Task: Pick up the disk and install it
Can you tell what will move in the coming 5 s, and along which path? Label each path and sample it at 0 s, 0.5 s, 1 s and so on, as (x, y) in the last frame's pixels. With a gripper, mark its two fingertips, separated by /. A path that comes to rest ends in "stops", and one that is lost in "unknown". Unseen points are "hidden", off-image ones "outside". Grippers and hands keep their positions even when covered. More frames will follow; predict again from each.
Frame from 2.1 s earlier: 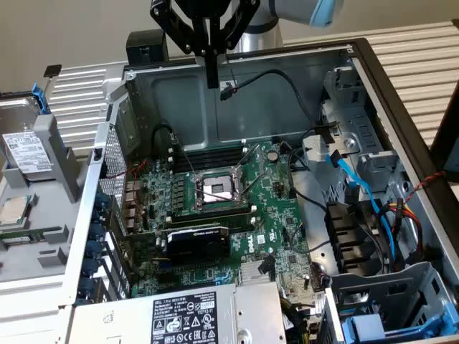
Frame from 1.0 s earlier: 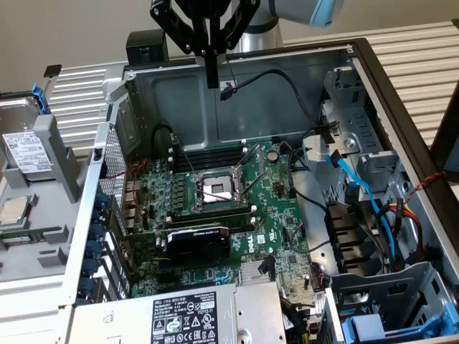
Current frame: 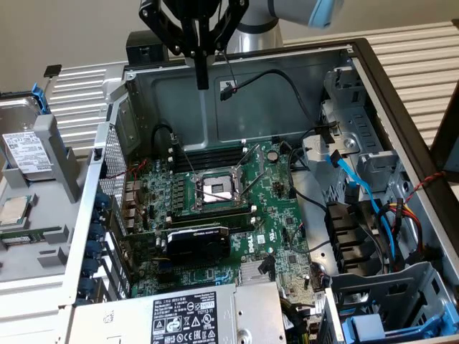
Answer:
black robot gripper: (200, 89)/(206, 88) (186, 90)/(191, 90) (170, 93)/(175, 92) (153, 95)/(159, 94) (137, 96)/(143, 95) (123, 96)/(129, 95) (116, 92)/(122, 91) (107, 91)/(112, 91) (96, 92)/(102, 91) (86, 92)/(92, 91) (76, 92)/(82, 91)

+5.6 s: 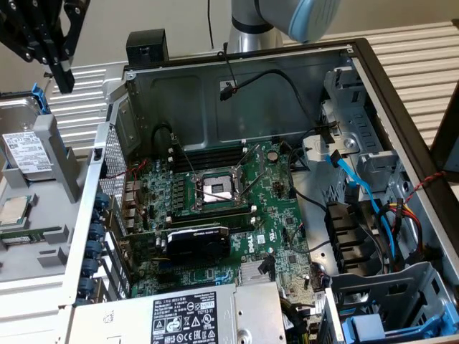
black robot gripper: (64, 92)/(70, 92) (51, 92)/(56, 91) (37, 91)/(43, 91) (26, 89)/(32, 89) (17, 86)/(23, 85) (10, 82)/(16, 82) outside outside outside outside outside

